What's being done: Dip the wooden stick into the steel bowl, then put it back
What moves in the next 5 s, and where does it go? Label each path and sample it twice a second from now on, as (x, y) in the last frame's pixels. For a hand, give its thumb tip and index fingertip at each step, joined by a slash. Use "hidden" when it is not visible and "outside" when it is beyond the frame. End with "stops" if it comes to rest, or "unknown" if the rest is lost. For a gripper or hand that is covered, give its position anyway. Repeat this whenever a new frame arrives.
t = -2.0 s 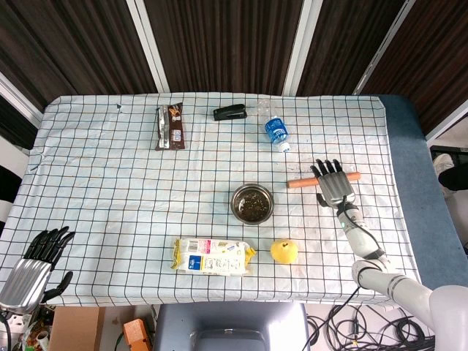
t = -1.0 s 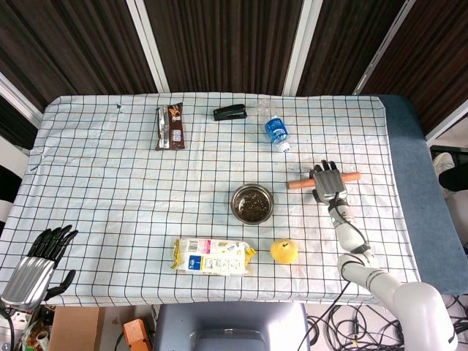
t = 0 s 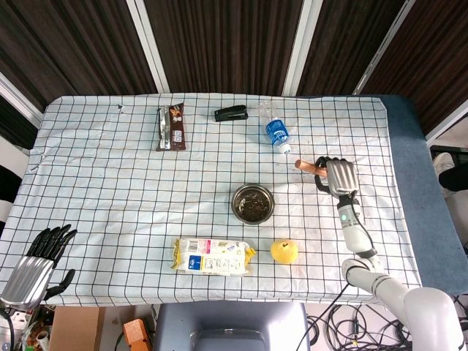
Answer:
wooden stick: (324, 173) (324, 167) (332, 171) (338, 182) (341, 188) (339, 189) (341, 191) (344, 194) (342, 194) (342, 196) (338, 193)
right robot hand: (317, 176)/(318, 162) (320, 166)/(323, 154) (332, 168)/(331, 160) (339, 178)/(334, 171) (335, 180)/(326, 172) (335, 178)/(327, 176) (336, 179)/(333, 177) (336, 182)/(335, 174) (334, 179)/(333, 174) (335, 182)/(334, 175) (330, 182)/(331, 172)

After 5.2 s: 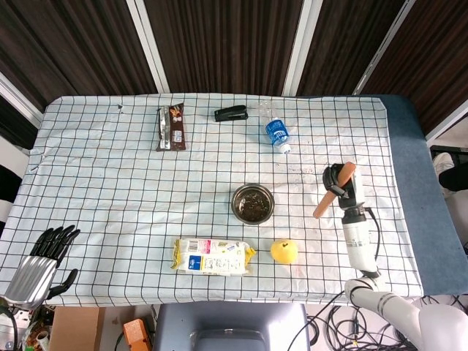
wooden stick: (335, 189) (260, 184) (249, 189) (245, 193) (246, 198) (244, 195) (241, 193) (243, 187) (288, 181) (334, 192) (340, 202)
left robot hand: (76, 270)/(80, 230) (75, 268)/(78, 229) (75, 268)/(78, 228) (73, 266)/(76, 227) (72, 266)/(75, 227) (71, 266)/(75, 227) (69, 264)/(71, 224) (69, 264)/(71, 224) (71, 267)/(74, 227) (74, 268)/(78, 228) (76, 268)/(80, 229)
right robot hand: (326, 181)/(328, 170) (246, 194)/(246, 176) (232, 192)/(230, 178) (227, 193)/(227, 179) (230, 197)/(229, 184) (228, 195)/(226, 181) (225, 193)/(223, 180) (226, 190)/(225, 175) (265, 187)/(264, 171) (306, 200)/(303, 185) (316, 214)/(309, 193)

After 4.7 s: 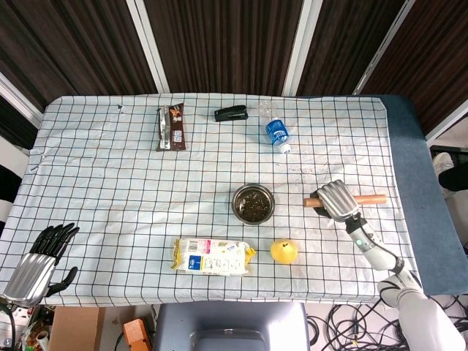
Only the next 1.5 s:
wooden stick: (345, 201) (337, 203) (324, 200) (312, 193)
right robot hand: (316, 208)/(312, 195) (315, 218)/(307, 192) (313, 224)/(305, 187) (310, 222)/(307, 184)

